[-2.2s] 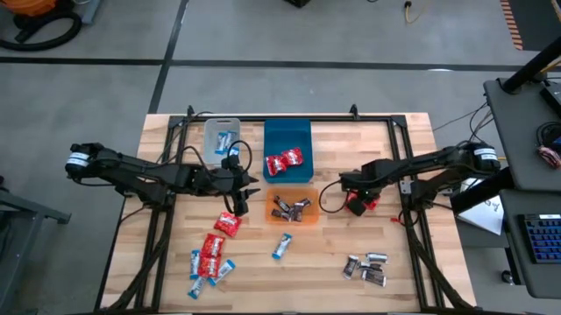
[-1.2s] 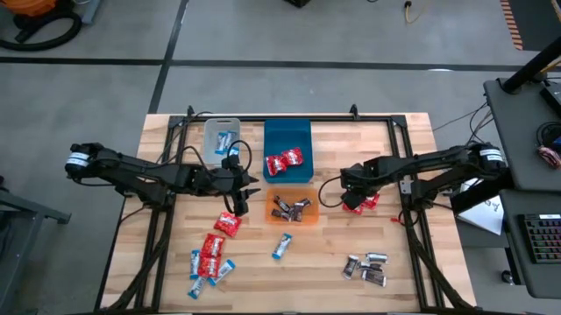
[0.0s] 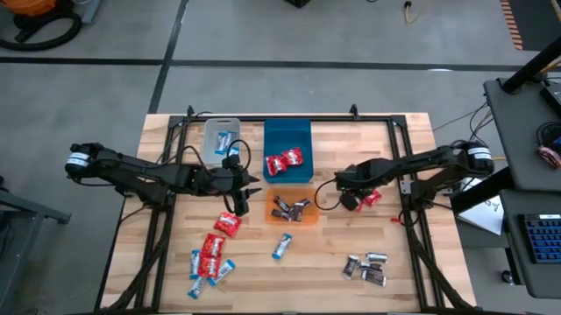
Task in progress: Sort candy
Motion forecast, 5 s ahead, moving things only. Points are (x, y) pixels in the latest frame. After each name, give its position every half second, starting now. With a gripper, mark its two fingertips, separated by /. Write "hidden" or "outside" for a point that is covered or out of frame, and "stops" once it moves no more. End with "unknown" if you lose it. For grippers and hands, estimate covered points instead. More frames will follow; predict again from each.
red candy packet: (371, 198) (371, 198) (371, 197) (370, 196) (368, 193) (364, 188) (356, 174) (329, 152) (307, 145) (298, 150) (293, 150)
robot's right gripper: (359, 191)/(359, 191) (367, 188)/(367, 187) (367, 198)/(372, 192) (368, 203)/(376, 193) (367, 200)/(372, 193) (368, 195)/(369, 194) (367, 183)/(367, 182) (320, 152)/(320, 152) (303, 151)/(303, 150) (296, 154)/(296, 153) (295, 145)/(295, 144)

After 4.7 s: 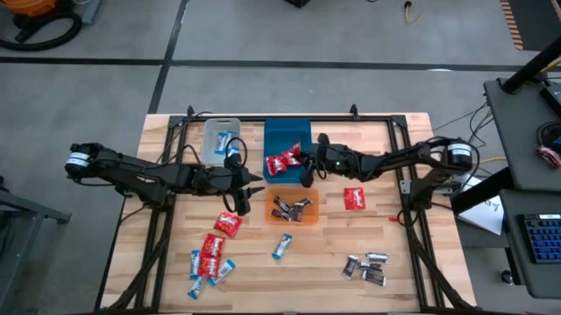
red candy packet: (295, 151) (292, 149) (290, 146) (287, 143) stops
robot's left gripper: (262, 180)/(264, 187) (262, 179)/(264, 186) (259, 180)/(261, 187) (253, 190)/(256, 196) (228, 218)/(231, 222) (219, 246)/(224, 249) (214, 244)/(222, 251) (212, 241)/(223, 250) (215, 243)/(220, 248) (214, 246)/(214, 246) (255, 218)/(255, 218)
robot's right gripper: (293, 154)/(293, 154) (292, 142)/(293, 141) (289, 146)/(295, 139) (290, 148)/(296, 139) (292, 155)/(297, 145) (297, 157)/(302, 146) (300, 166)/(304, 155) (300, 172)/(303, 161) (299, 172)/(303, 160) (300, 172)/(303, 161) (299, 189)/(299, 177)

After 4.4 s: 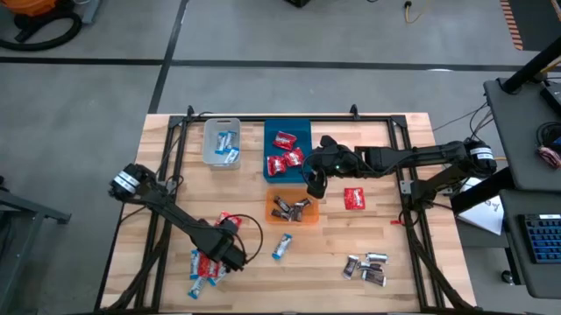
red candy packet: hidden hidden hidden (282, 217) (281, 206) (281, 196) (292, 157) (284, 136) (284, 147) stops
robot's left gripper: (215, 246)/(216, 247) (247, 225)/(247, 225) (275, 227)/(275, 227) (281, 220)/(281, 220) (281, 218)/(281, 218) (280, 206)/(281, 212) (260, 194)/(263, 203) (244, 189)/(248, 196) (240, 206)/(243, 214) (229, 246)/(231, 253) (230, 261)/(231, 270)
robot's right gripper: (299, 172)/(303, 160) (303, 184)/(304, 172) (298, 203)/(295, 189) (290, 215)/(285, 198) (286, 214)/(283, 205) (284, 208)/(284, 208) (294, 156)/(294, 156) (292, 132)/(293, 131) (291, 137)/(297, 131) (295, 148)/(300, 139) (302, 164)/(306, 155)

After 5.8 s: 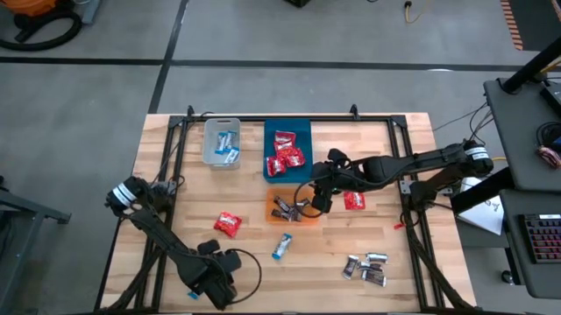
robot's left gripper: (225, 265)/(229, 274) (223, 264)/(229, 276) (226, 263)/(230, 270) (228, 266)/(228, 266) (229, 252)/(230, 253) (237, 208)/(237, 209) (219, 140)/(220, 141) (219, 127)/(221, 128) (220, 126)/(226, 129) (241, 149)/(244, 155) (248, 178)/(249, 186)
robot's right gripper: (310, 184)/(314, 175) (310, 185)/(313, 175) (311, 186)/(315, 176) (312, 186)/(315, 177) (311, 186)/(314, 176) (312, 187)/(315, 178) (311, 184)/(314, 175) (310, 184)/(314, 175) (312, 186)/(317, 177) (326, 205)/(331, 197) (359, 223)/(367, 217)

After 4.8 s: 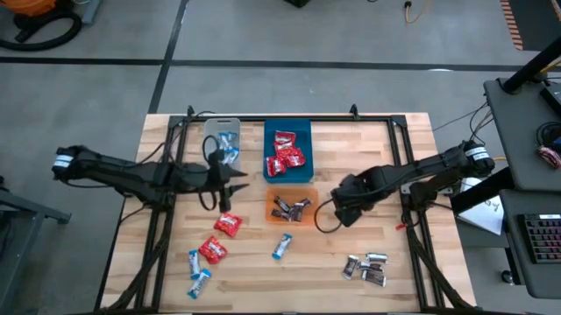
silver and brown chocolate bar: (377, 258) (377, 258) hidden hidden hidden hidden (337, 217) (307, 193) (304, 195) (302, 197) (300, 199)
robot's left gripper: (247, 175)/(249, 183) (249, 176)/(250, 184) (256, 176)/(258, 184) (264, 178)/(265, 186) (269, 180)/(270, 189) (269, 180)/(270, 188) (270, 180)/(271, 188) (265, 182)/(267, 189) (259, 184)/(261, 191) (257, 195)/(258, 202) (224, 223)/(227, 229)
robot's right gripper: (354, 211)/(362, 205) (364, 242)/(372, 236) (372, 259)/(380, 254) (377, 264)/(380, 254) (377, 261)/(378, 256) (379, 250)/(379, 250) (333, 217)/(333, 217) (306, 193)/(306, 193) (302, 194)/(303, 193) (300, 196)/(304, 188) (302, 186)/(306, 178)

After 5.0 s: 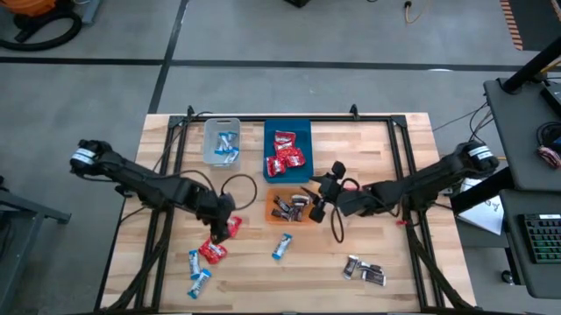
red candy packet: (228, 224) (228, 224) (228, 224) hidden hidden (248, 193) (268, 157) (278, 141) (280, 162) stops
robot's left gripper: (224, 223)/(227, 229) (226, 227)/(228, 234) (224, 223)/(226, 235) (224, 221)/(226, 231) (226, 223)/(226, 223) (242, 206)/(242, 206) (272, 152)/(272, 152) (276, 146)/(276, 146) (276, 149)/(278, 151) (265, 179)/(266, 183) (246, 229)/(246, 233)

